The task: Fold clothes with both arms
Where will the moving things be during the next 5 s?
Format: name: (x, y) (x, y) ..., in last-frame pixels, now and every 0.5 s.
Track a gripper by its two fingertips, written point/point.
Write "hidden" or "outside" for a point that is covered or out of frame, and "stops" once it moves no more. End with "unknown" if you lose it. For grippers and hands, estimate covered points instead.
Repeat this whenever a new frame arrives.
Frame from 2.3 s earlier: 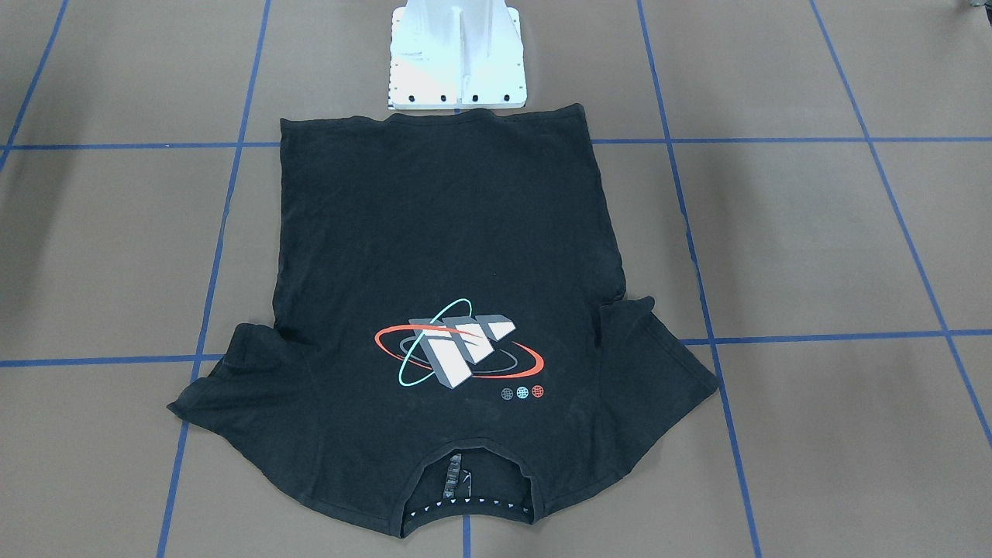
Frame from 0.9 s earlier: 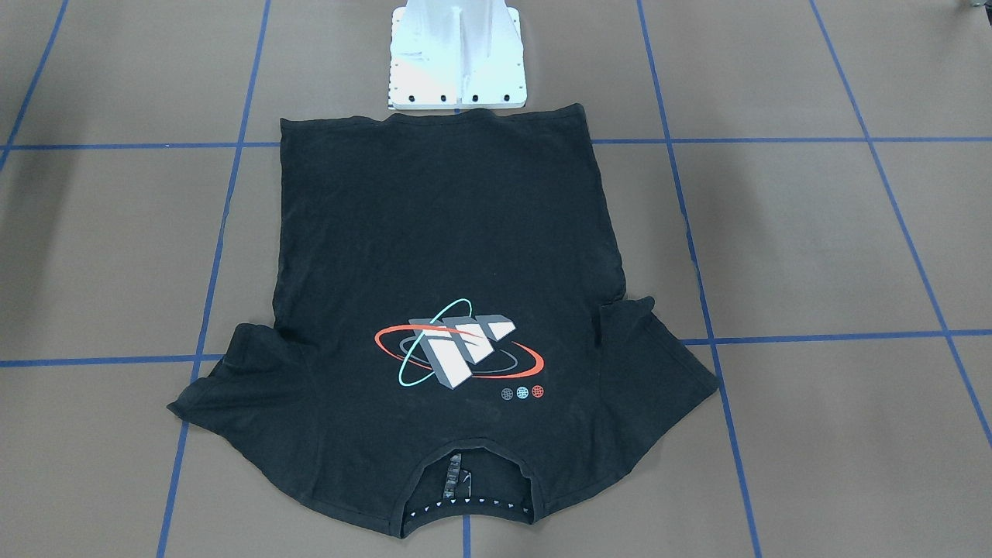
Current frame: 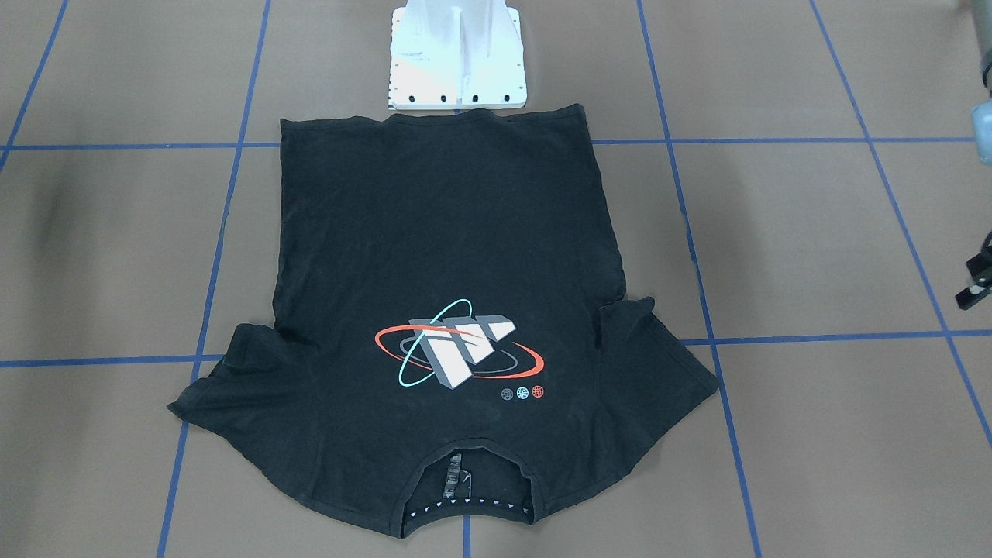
robot's left gripper: outside/(956, 305) (937, 342)/(881, 326) (875, 357)/(824, 343) (856, 364)/(804, 350) stops
robot's right gripper: outside (4, 317)/outside (100, 386)/(31, 408) (186, 395)/(124, 416) (194, 398)/(141, 416) (194, 404)/(157, 417) (196, 407)/(170, 416) (191, 413)/(190, 413) (218, 405)/(217, 405) (345, 387)/(344, 387) (415, 398)/(414, 398)

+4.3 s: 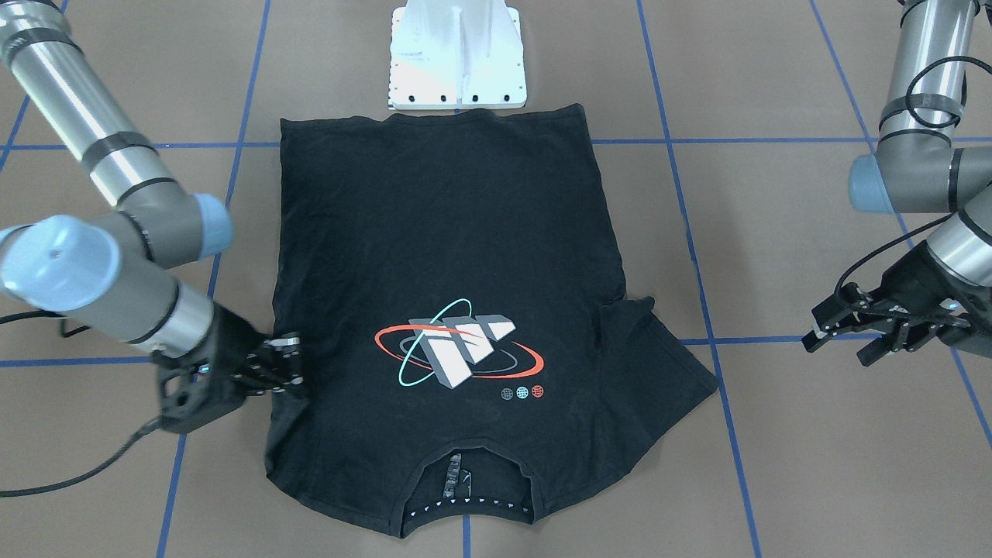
robot's right gripper: (301, 391)/(300, 391) (407, 393)/(406, 393) (416, 402)/(414, 403) (437, 407)/(388, 419) (370, 425)/(305, 443) (330, 414)/(271, 435) (333, 403)/(279, 422) (332, 403)/(285, 419) (330, 403)/(299, 414) (329, 403)/(297, 413) (321, 407)/(306, 412)

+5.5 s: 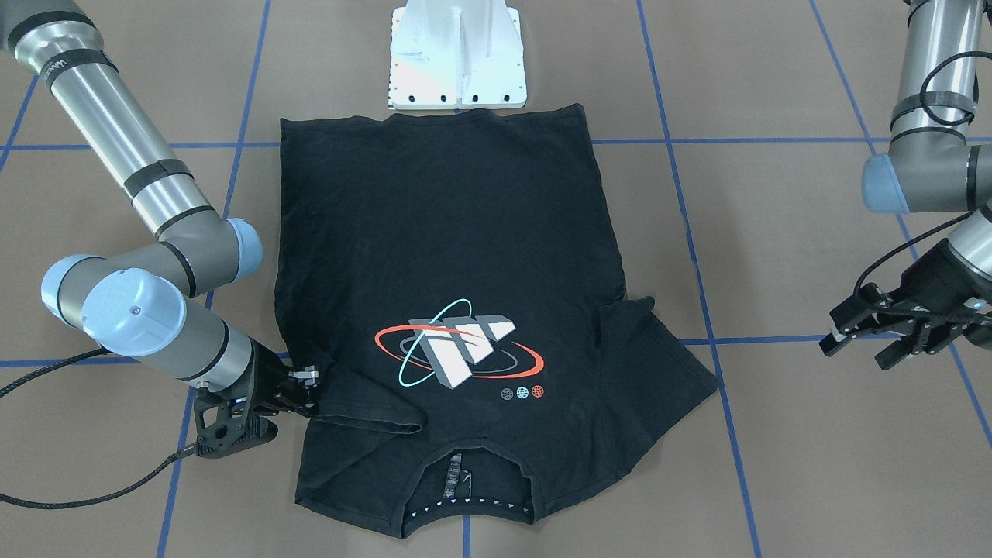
robot's left gripper: (876, 364)/(823, 351) (879, 365)/(827, 351) (880, 364)/(828, 351) (880, 364)/(828, 351) (880, 364)/(828, 351) (880, 364)/(827, 351) (880, 364)/(828, 351) (880, 364)/(828, 351) (880, 364)/(828, 351) (876, 364)/(825, 351) (830, 365)/(782, 354)
robot's right gripper: (315, 410)/(313, 411) (322, 406)/(319, 407) (333, 396)/(329, 397) (335, 394)/(332, 395) (340, 391)/(330, 396) (338, 392)/(332, 394) (363, 366)/(362, 367) (388, 338)/(386, 339) (406, 318)/(380, 335) (417, 307)/(369, 334) (405, 321)/(354, 345)

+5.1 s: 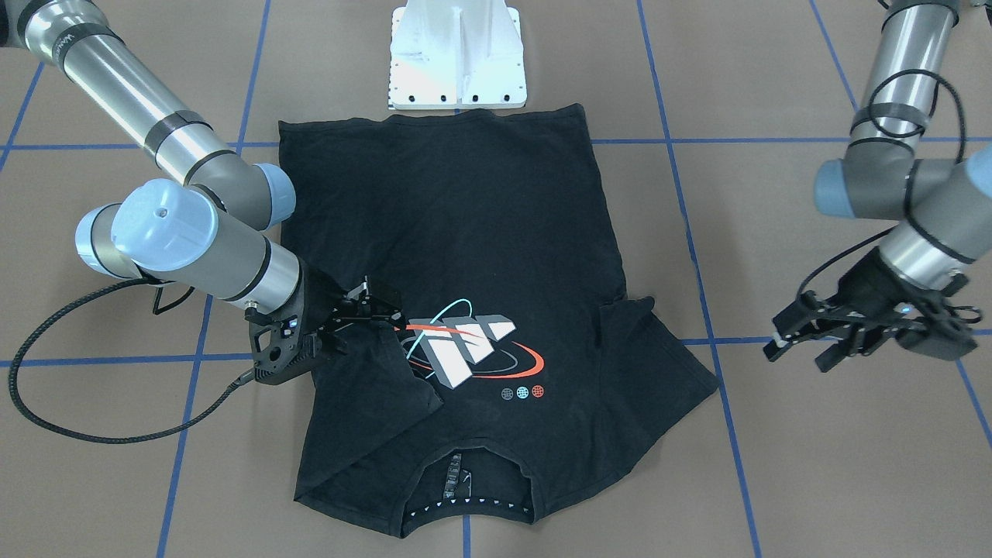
robot's left gripper: (819, 367)/(771, 357) (753, 390)/(705, 382) (736, 399)/(691, 393) (734, 399)/(691, 393) (727, 392)/(685, 387) (719, 391)/(684, 386) (721, 389)/(688, 385) (722, 388)/(690, 385) (713, 388)/(695, 387) (704, 388)/(701, 387) (693, 383)/(692, 383)
robot's right gripper: (403, 324)/(352, 348) (393, 338)/(340, 361) (392, 341)/(338, 363) (391, 343)/(337, 365) stops

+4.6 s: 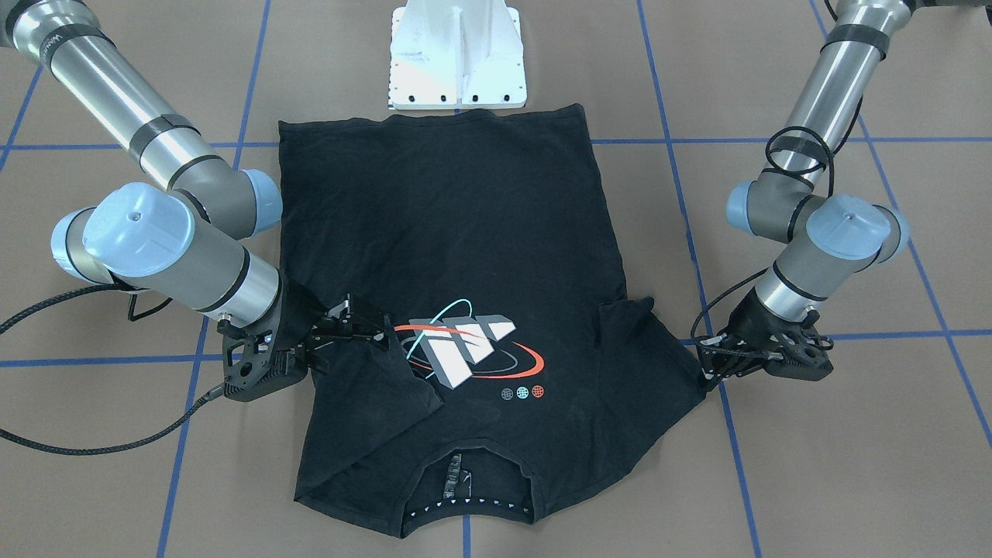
robot's left gripper: (702, 387)/(701, 387) (688, 380)/(687, 379) (654, 375)/(653, 375) (577, 371)/(576, 371) (516, 364)/(515, 364) (516, 373)/(515, 373) (520, 390)/(519, 390) (516, 397)/(515, 397) (528, 396)/(495, 395) (540, 381)/(487, 377) (610, 319)/(562, 312)
robot's right gripper: (386, 346)/(332, 368) (384, 348)/(330, 370) (380, 350)/(326, 371) (378, 351)/(324, 372) (370, 356)/(315, 377) (366, 359)/(311, 380) (365, 360)/(310, 381) (364, 361)/(309, 381) (363, 361)/(308, 382) (350, 351)/(295, 368) (309, 302)/(255, 313)

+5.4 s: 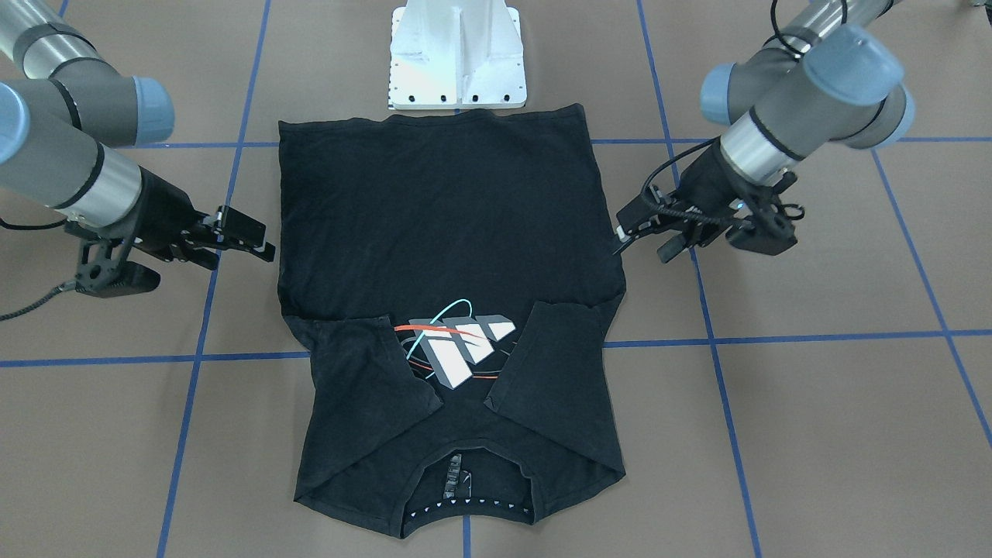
robot's left gripper: (657, 261)/(612, 253) (700, 208)/(658, 202) (698, 197)/(656, 190) stops
robot's right gripper: (274, 258)/(222, 267) (247, 205)/(198, 213) (271, 160)/(227, 172) (291, 116)/(249, 128) (306, 109)/(264, 119) (305, 117)/(265, 126) (300, 119)/(272, 125) (299, 120)/(273, 124) (291, 122)/(278, 125) stops

